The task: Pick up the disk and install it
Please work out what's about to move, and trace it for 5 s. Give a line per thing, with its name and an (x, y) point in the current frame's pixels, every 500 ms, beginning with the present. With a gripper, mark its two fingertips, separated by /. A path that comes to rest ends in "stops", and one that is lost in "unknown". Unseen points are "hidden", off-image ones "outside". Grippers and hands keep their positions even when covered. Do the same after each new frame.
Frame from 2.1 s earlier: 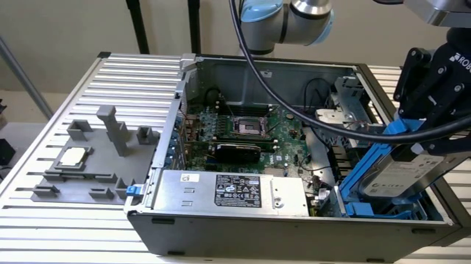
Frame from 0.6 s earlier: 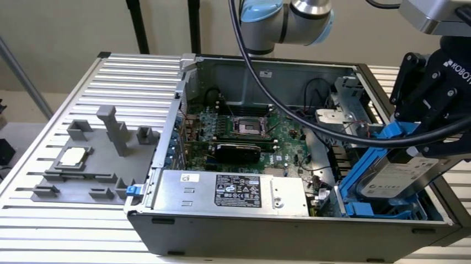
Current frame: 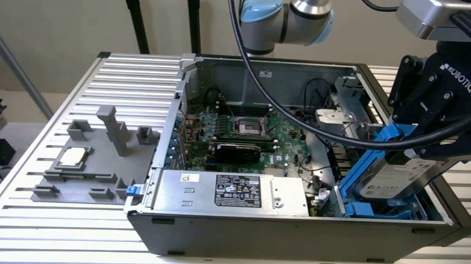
hard disk in blue caddy: (392, 172) (389, 175) (387, 177) (385, 179) (378, 186) (371, 194) (363, 205) stops
gripper: (387, 145)/(395, 161) (385, 148)/(393, 163) (383, 150)/(390, 166) (381, 152)/(389, 167) (380, 153)/(388, 168) (378, 151)/(389, 172) (379, 152)/(389, 172) (384, 152)/(394, 172) (391, 156)/(398, 168) (395, 161)/(395, 162) (395, 161)/(395, 162)

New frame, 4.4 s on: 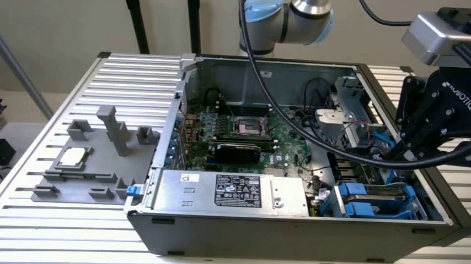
gripper: (394, 160)/(396, 163) (395, 161)/(395, 162) (395, 161)/(395, 162) (395, 161)/(395, 162) (398, 162)/(399, 162) (410, 163)/(410, 163) (416, 165)/(416, 165) (414, 169)/(414, 169) (413, 171)/(413, 171) stops

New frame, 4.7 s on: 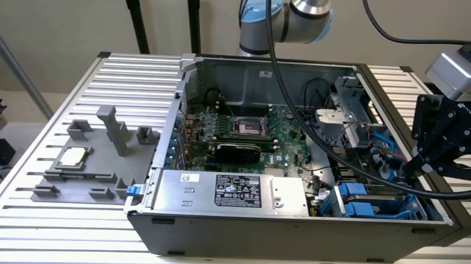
gripper: (412, 172)/(413, 172) (410, 172)/(410, 173) (406, 173)/(407, 173) (402, 172)/(402, 173) (397, 171)/(398, 171) (393, 167)/(394, 168) (386, 160)/(393, 170) (377, 156)/(387, 172) (374, 159)/(383, 175) (376, 164)/(386, 180) (381, 165)/(391, 182)

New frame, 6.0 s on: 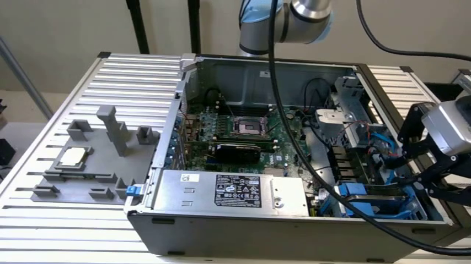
gripper: (395, 166)/(405, 184) (399, 169)/(409, 187) (400, 170)/(409, 188) (401, 170)/(411, 188) (401, 169)/(411, 186) (402, 171)/(413, 188) (404, 171)/(415, 188) (404, 171)/(415, 188) (403, 171)/(414, 187) (405, 174)/(412, 184) (406, 176)/(411, 182)

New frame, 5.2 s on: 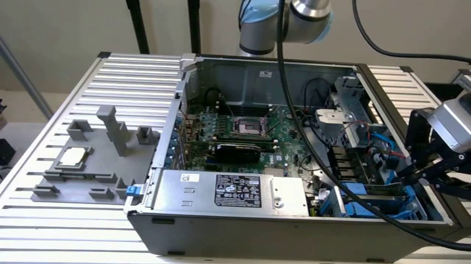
gripper: (406, 177)/(410, 181) (397, 177)/(400, 181) (385, 176)/(387, 181) (382, 176)/(385, 181) (384, 177)/(386, 181) (385, 178)/(387, 182) (386, 179)/(387, 184) stops

